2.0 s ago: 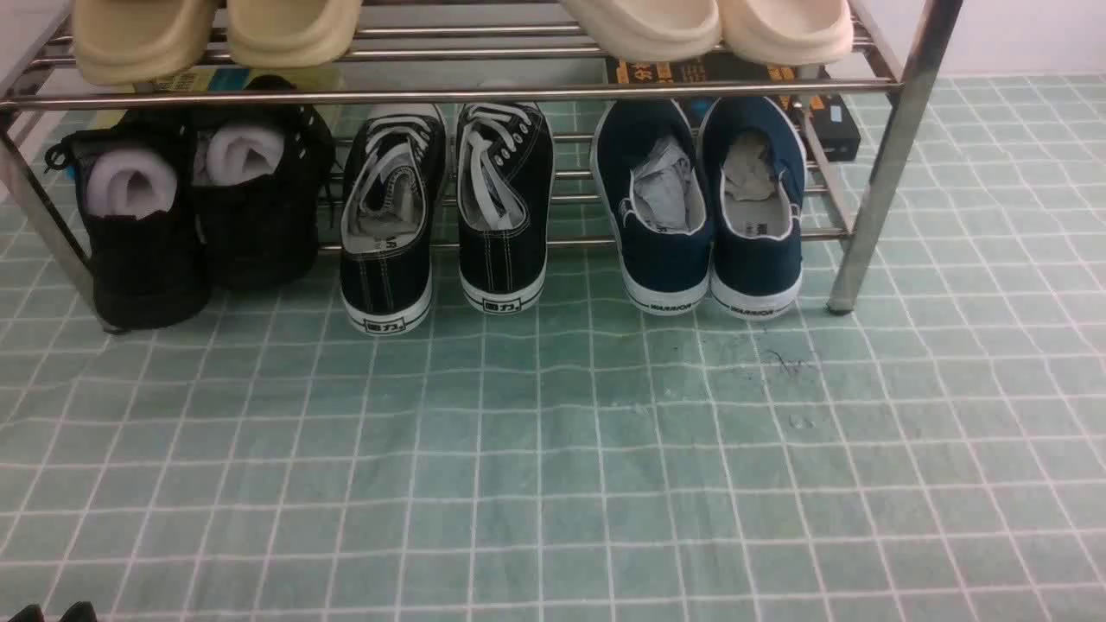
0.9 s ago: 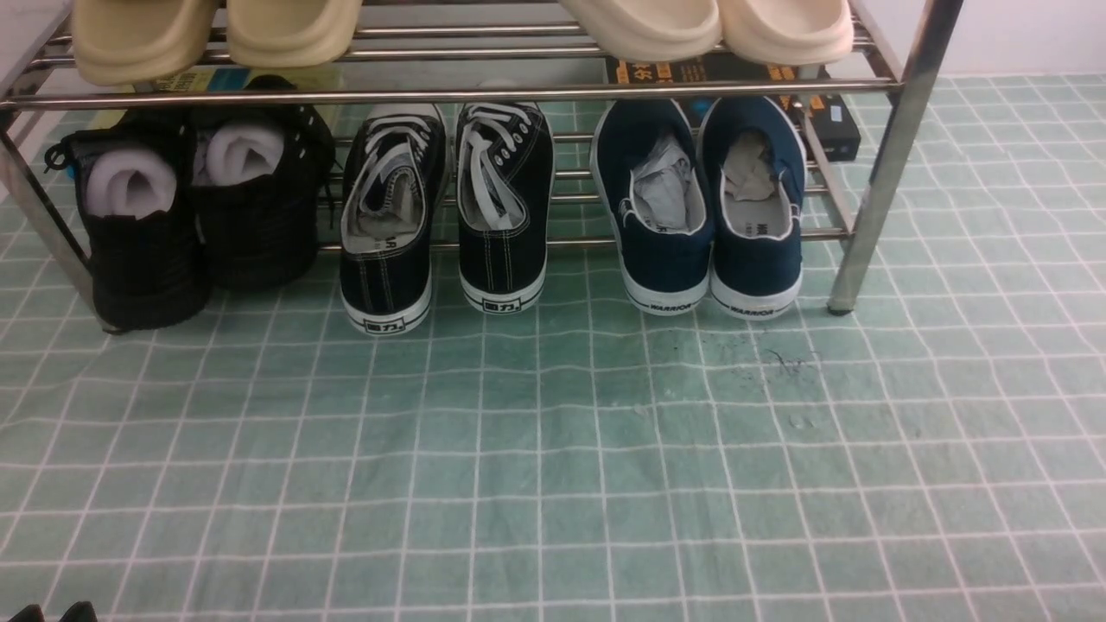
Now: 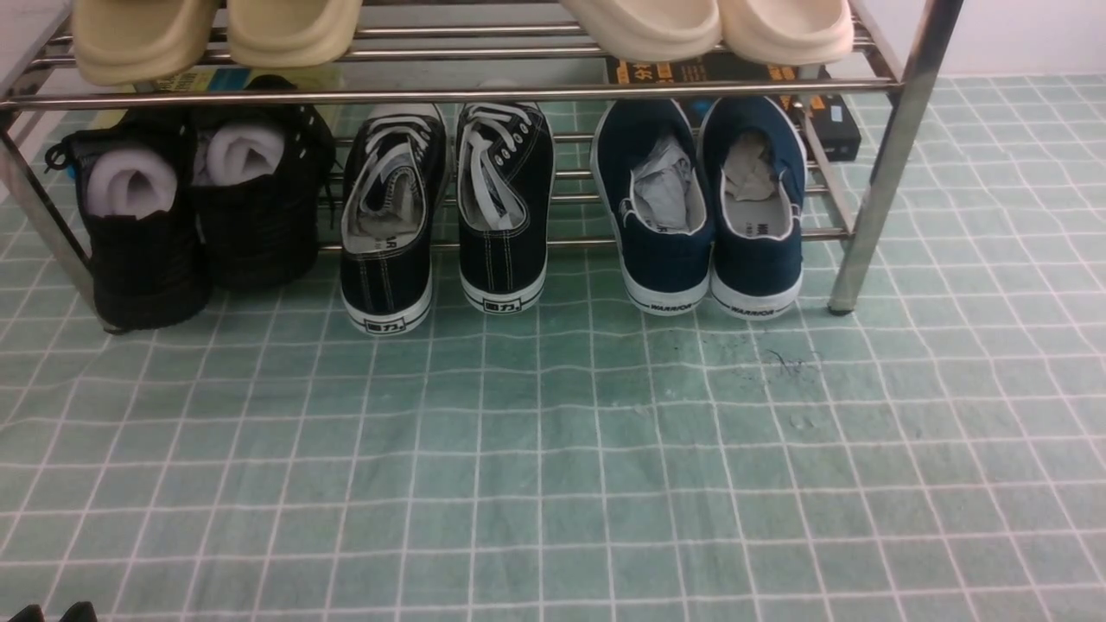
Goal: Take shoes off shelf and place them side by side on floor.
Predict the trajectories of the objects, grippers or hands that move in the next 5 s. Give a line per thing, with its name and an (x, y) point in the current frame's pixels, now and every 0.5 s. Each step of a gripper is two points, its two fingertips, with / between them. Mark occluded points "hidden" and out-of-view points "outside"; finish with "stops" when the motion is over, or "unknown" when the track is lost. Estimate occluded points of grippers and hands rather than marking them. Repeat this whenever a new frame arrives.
navy slip-on shoe: (653, 204) (653, 204) (653, 204) (653, 204) (651, 205) (646, 207) (649, 202) (691, 272) (721, 422) (660, 456) (639, 471)
robot's right gripper: outside (1042, 517)/(1044, 517) (791, 388)/(795, 387) (637, 238)/(674, 223) (610, 227)/(653, 208) (621, 226)/(626, 224) (626, 194)/(633, 191) (646, 247)/(654, 243) (708, 487)/(716, 484) (614, 475)/(622, 472) (572, 503)/(616, 496)

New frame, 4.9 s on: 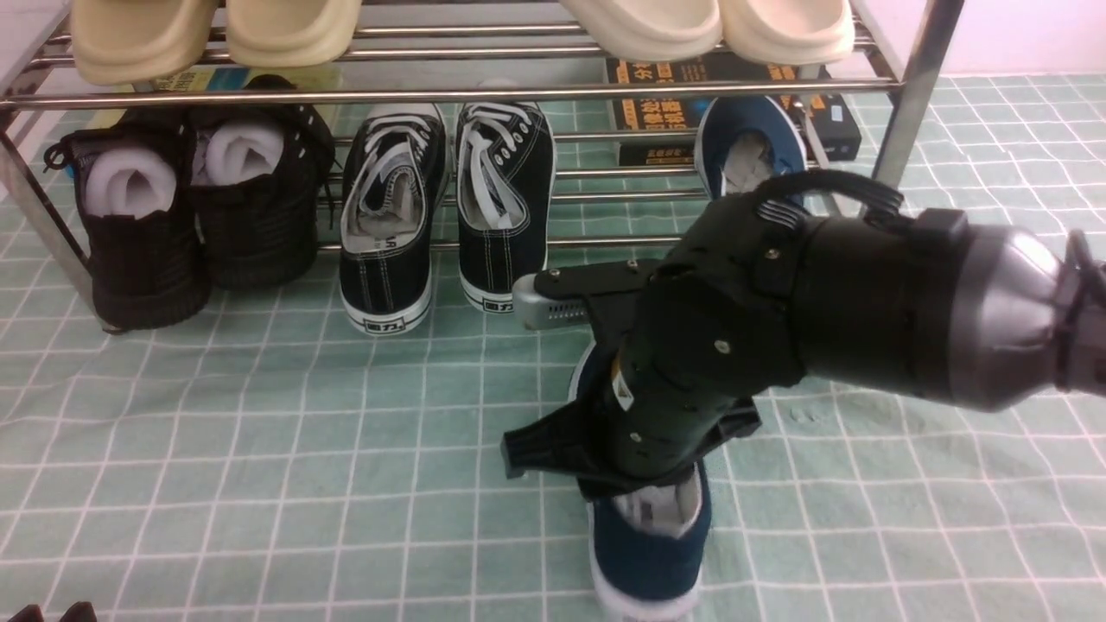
navy slip-on shoe: (754, 204) (754, 204) (754, 204) (749, 214) (780, 250) (812, 334) (817, 390) (779, 446) stops
robot's right gripper: (585, 487)/(614, 482) (595, 392)/(655, 363) (698, 197)/(753, 184) (700, 257)/(727, 250) (757, 257)/(762, 257) (803, 451)/(808, 449) (789, 438)/(794, 436) (742, 487)/(766, 483) (738, 449)/(781, 432) (1037, 418)/(1037, 418) (1023, 502)/(1023, 501)

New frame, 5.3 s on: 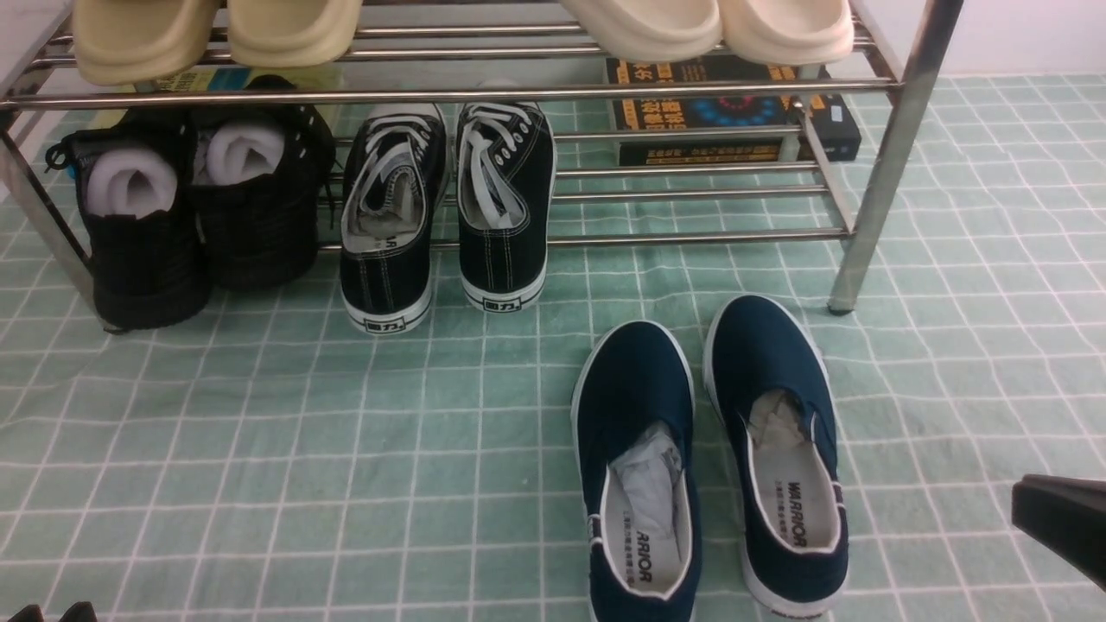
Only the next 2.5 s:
robot's right gripper: (1021, 507)/(1022, 506) (1022, 510)/(1024, 508) outside outside outside outside

